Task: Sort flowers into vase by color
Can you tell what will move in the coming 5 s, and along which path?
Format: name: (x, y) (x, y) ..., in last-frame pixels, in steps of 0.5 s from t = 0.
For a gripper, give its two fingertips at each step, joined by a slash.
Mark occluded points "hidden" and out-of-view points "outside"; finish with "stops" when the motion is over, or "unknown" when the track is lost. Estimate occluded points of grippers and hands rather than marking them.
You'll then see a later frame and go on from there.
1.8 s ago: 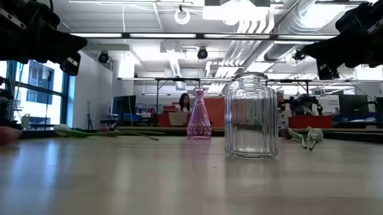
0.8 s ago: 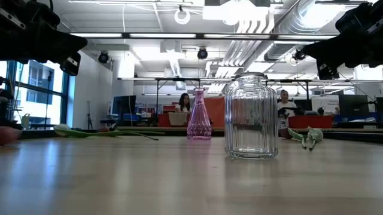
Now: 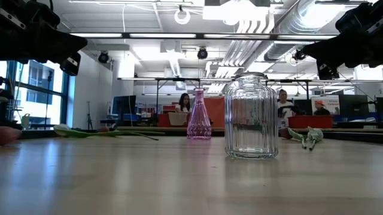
robot's left gripper: (86, 44)/(86, 44) (86, 44)/(86, 44) (86, 44)/(86, 44) (91, 3)/(91, 3) (132, 48)/(132, 48) (134, 103)/(135, 102) (117, 119)/(126, 117) (117, 125)/(126, 123) (112, 129)/(120, 128) (112, 130)/(120, 129) (119, 136)/(126, 134)
robot's right gripper: (304, 51)/(304, 51) (304, 51)/(304, 51) (304, 51)/(304, 51) (304, 51)/(304, 51) (304, 51)/(304, 51) (304, 51)/(304, 51) (319, 41)/(319, 41) stops

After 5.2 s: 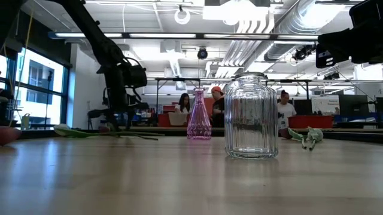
short red tulip: (122, 133) (140, 66) (164, 39) (190, 37) (194, 47) (195, 63) (191, 75) (194, 78) stops
robot's left gripper: (121, 135)/(127, 134) (141, 95)/(141, 95) (177, 17)/(177, 17) (197, 31)/(197, 31) (195, 43)/(195, 43) (196, 56)/(198, 51) (176, 58)/(180, 48) (94, 80)/(107, 70) outside outside outside

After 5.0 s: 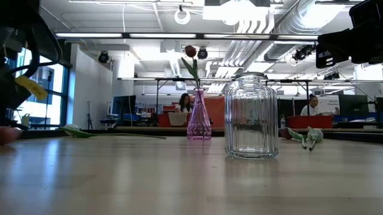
red tulip: (7, 136) (77, 90) (146, 45) (189, 22) (193, 32) (195, 42) (193, 50) (190, 59) (188, 66) stops
robot's left gripper: outside outside (157, 0)/outside (199, 14)/(199, 14) (196, 30)/(196, 30) (196, 40)/(196, 40) (191, 51)/(195, 46) (169, 60)/(175, 53) (134, 79)/(140, 71) (138, 78)/(143, 62) (147, 66)/(150, 50)
robot's right gripper: (319, 40)/(319, 40) (319, 40)/(319, 40) (319, 40)/(319, 40) (319, 40)/(319, 40) (319, 40)/(319, 40) (319, 40)/(319, 40) (319, 40)/(319, 40) (319, 40)/(319, 40) (319, 40)/(319, 40) (304, 19)/(304, 19) (288, 49)/(288, 49)

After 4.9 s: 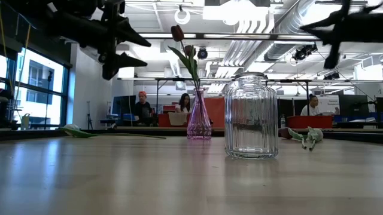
red tulip: (293, 136) (293, 136) (293, 136) (293, 136) (293, 137) (291, 136) (285, 124) (254, 61) (214, 19) (206, 33) (202, 49)
white tulip: (314, 137) (314, 137) (314, 137) (312, 137) (308, 137) (314, 137) (322, 138) (338, 137) stops
robot's left gripper: (147, 65)/(151, 48) (147, 67)/(151, 51) (141, 76)/(146, 60) (139, 78)/(145, 64) (139, 79)/(145, 64) (139, 79)/(145, 66) (138, 82)/(144, 68) (147, 47)/(149, 30) (140, 28)/(141, 10) stops
robot's right gripper: (300, 29)/(300, 29) (269, 89)/(269, 89) (300, 123)/(303, 124) (295, 132)/(313, 133) (290, 137)/(305, 139) (287, 132)/(302, 135) (294, 144)/(308, 145) (251, 91)/(251, 91) (213, 20)/(213, 21) (206, 34)/(206, 34) (200, 46)/(201, 48)

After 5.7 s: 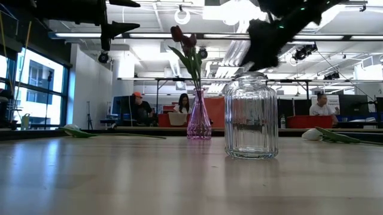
white tulip: (338, 137) (338, 137) (338, 138) (307, 105) (269, 64) (230, 23) (242, 34) (254, 45) stops
robot's left gripper: (140, 26)/(141, 8) (141, 29)/(142, 11) (142, 30)/(143, 13) (143, 25)/(143, 8) (142, 26)/(143, 9) (142, 26)/(143, 10) (142, 32)/(144, 16) (142, 33)/(144, 18) (137, 57)/(141, 43) (112, 115)/(128, 110) (110, 118)/(113, 119)
robot's right gripper: (239, 65)/(245, 73) (326, 126)/(340, 125) (341, 146)/(355, 146) (269, 94)/(270, 95) outside outside outside/(226, 10) outside/(263, 22) (332, 43)/(321, 72) (293, 64)/(300, 83) (290, 78)/(297, 93)

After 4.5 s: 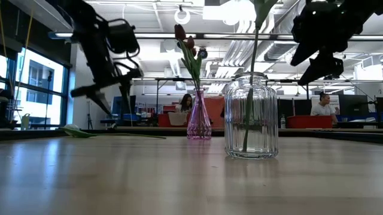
white tulip: (100, 134) (100, 134) (100, 134) (102, 113) (101, 47) hidden hidden (195, 4) (194, 6) (197, 7) (197, 13)
robot's left gripper: (112, 115)/(128, 110) (110, 118)/(113, 119) (103, 134)/(99, 137) (105, 125)/(105, 125) (113, 55)/(113, 55) outside outside outside outside outside outside
robot's right gripper: (293, 64)/(300, 83) (290, 78)/(297, 93) (287, 81)/(297, 95) (269, 43)/(273, 67) outside/(248, 0) outside outside outside outside outside outside

